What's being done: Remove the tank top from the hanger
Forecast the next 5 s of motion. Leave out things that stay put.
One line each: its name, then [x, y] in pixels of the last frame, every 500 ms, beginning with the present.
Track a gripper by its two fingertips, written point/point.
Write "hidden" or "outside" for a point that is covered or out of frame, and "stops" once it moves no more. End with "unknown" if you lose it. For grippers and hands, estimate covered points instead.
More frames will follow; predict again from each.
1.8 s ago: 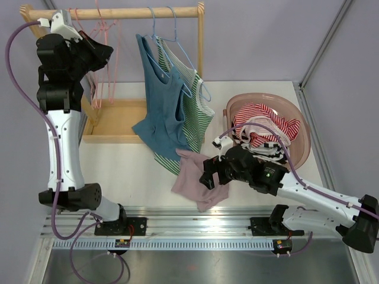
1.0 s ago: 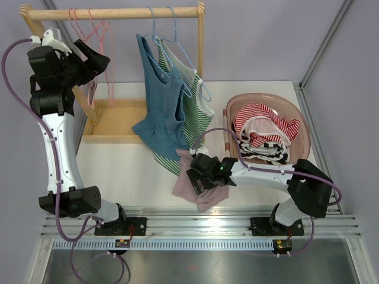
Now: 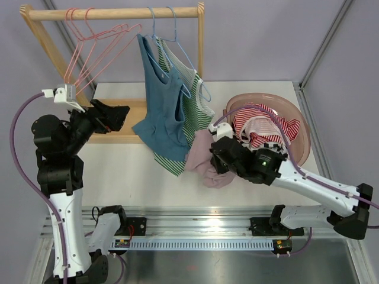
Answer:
mauve tank top: [208, 159] [248, 126] [273, 127] [274, 130] stops
blue tank top: [162, 108] [162, 108] [162, 108] [162, 108] [162, 108] [160, 111] [157, 107] [144, 116] [141, 145] [146, 164] [150, 165]
light blue hanger: [163, 57] [163, 57] [163, 57] [163, 57] [163, 57] [156, 62] [142, 58] [126, 78] [124, 127] [136, 161] [140, 168]
robot's left gripper: [109, 107]/[128, 106] [117, 105]/[135, 105] [124, 85]/[144, 85] [135, 81]/[158, 80] [145, 62]/[170, 57] [155, 59]/[159, 58] [144, 56]/[144, 56] [125, 68]/[125, 68] [134, 139]/[134, 139] [146, 168]/[147, 168] [147, 169]/[147, 169]
robot's right gripper: [214, 160]/[214, 160] [260, 123]/[260, 123] [271, 111]/[285, 114] [259, 115]/[281, 122] [247, 121]/[266, 125] [243, 126]/[261, 129] [239, 127]/[255, 130] [235, 127]/[249, 127] [204, 151]/[211, 142] [173, 150]/[187, 142] [181, 136]/[181, 136]

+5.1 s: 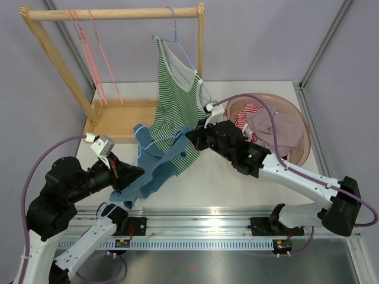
blue tank top: [151, 164] [158, 163] [170, 160] [187, 188] [190, 196] [190, 196] [190, 196] [190, 196] [190, 196] [192, 196] [196, 194]
light blue hanger: [140, 167] [146, 149] [147, 93] [122, 72] [120, 88] [130, 93] [121, 72] [112, 53] [114, 56] [112, 56] [110, 55]
pink hanger: [105, 56] [107, 56] [103, 56] [101, 56] [102, 56] [101, 56] [101, 56] [102, 56] [101, 56] [98, 55] [95, 52]
robot's left gripper: [144, 170]/[145, 170] [139, 164]/[140, 164] [148, 116]/[148, 116] [135, 97]/[135, 97] [132, 103]/[132, 103] [136, 101]/[137, 101] [128, 69]/[129, 68] [119, 56]/[119, 56] [111, 69]/[132, 63] [95, 85]/[121, 80] [96, 116]/[121, 113]
robot's right gripper: [188, 133]/[188, 133] [202, 127]/[202, 127] [196, 126]/[196, 126] [193, 158]/[193, 158] [198, 183]/[203, 180] [195, 186]/[211, 177] [194, 185]/[210, 176] [187, 188]/[202, 178] [180, 191]/[196, 181] [184, 200]/[191, 194] [192, 189]/[193, 188]

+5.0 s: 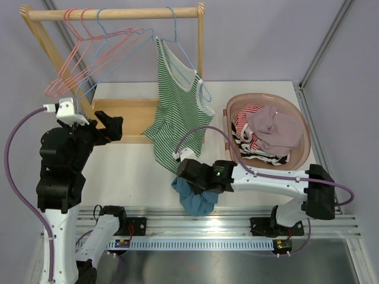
blue tank top: [196, 193] [230, 165] [259, 142] [256, 146] stops
green and white striped tank top: [179, 112] [179, 112] [179, 112] [179, 112] [179, 112] [177, 115] [168, 117] [161, 116] [158, 137] [164, 156] [163, 157]
light blue hanger: [110, 55] [111, 55] [113, 55] [116, 54] [115, 52] [115, 52] [114, 50] [113, 52] [117, 53] stops
light blue hanger: [181, 57] [181, 57] [181, 57] [181, 57] [181, 57] [175, 58] [157, 58] [146, 71] [151, 113] [159, 150] [158, 151]
pink hanger: [95, 52] [96, 54] [98, 56] [102, 55] [102, 55] [104, 54] [103, 53] [101, 55] stops
robot's left gripper: [97, 120]/[121, 117] [104, 124]/[127, 120] [113, 117]/[133, 117] [137, 93]/[155, 90] [164, 61]/[189, 55] [172, 58]/[180, 56] [157, 55]/[157, 55] [146, 62]/[146, 62] [151, 121]/[152, 121] [163, 151]/[163, 151] [163, 150]/[163, 151]
robot's right gripper: [193, 186]/[194, 185] [240, 141]/[242, 141] [250, 125]/[273, 125] [251, 121]/[275, 124] [242, 137]/[263, 138] [236, 144]/[255, 144] [232, 144]/[250, 143] [229, 142]/[246, 140] [213, 136]/[227, 132] [186, 134]/[203, 129] [183, 132]/[199, 128]

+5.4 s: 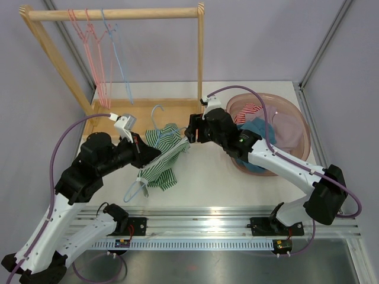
green and white striped tank top: [163, 157] [164, 157] [165, 156] [168, 154] [169, 150] [178, 161] [190, 177] stops
light blue hanger: [158, 151] [158, 151] [158, 151] [159, 151] [175, 111] [168, 67] [147, 84] [151, 104] [133, 65] [129, 56] [130, 56]
robot's left gripper: [161, 151]/[161, 151] [160, 152]/[161, 152] [160, 152]/[161, 152] [162, 153]/[162, 153] [171, 127]/[171, 127] [171, 81]/[171, 81] [150, 93]/[150, 93] [152, 102]/[152, 102] [135, 62]/[136, 62] [132, 54]/[132, 54] [128, 59]/[139, 56]
robot's right gripper: [186, 132]/[200, 129] [191, 130]/[196, 129] [191, 131]/[192, 130] [206, 121]/[206, 121] [203, 117]/[203, 117] [199, 118]/[199, 118] [189, 161]/[189, 161] [189, 159]/[209, 152] [193, 159]/[213, 152] [195, 163]/[214, 156] [193, 169]/[212, 162]

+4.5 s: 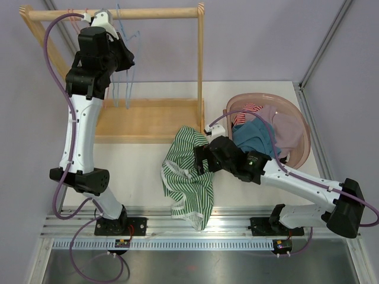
green and white striped tank top: [189, 177] [189, 177] [189, 177] [188, 177] [188, 175] [192, 161] [215, 128] [237, 123] [247, 128] [257, 132] [257, 131]
robot's left gripper: [132, 55]/[132, 55] [127, 60]/[142, 56] [111, 75]/[135, 71] [102, 116]/[126, 115] [117, 142]/[138, 142] [123, 152]/[143, 151] [124, 151]/[144, 151] [124, 151]/[144, 150] [119, 151]/[139, 149] [101, 153]/[124, 147] [88, 149]/[113, 142]
robot's right gripper: [195, 165]/[214, 157] [193, 171]/[211, 163] [191, 175]/[209, 167] [190, 182]/[204, 173] [195, 175]/[195, 175] [194, 148]/[194, 148] [227, 106]/[227, 106] [265, 104]/[265, 104] [252, 113]/[275, 113] [257, 117]/[281, 119] [269, 140]/[295, 142]

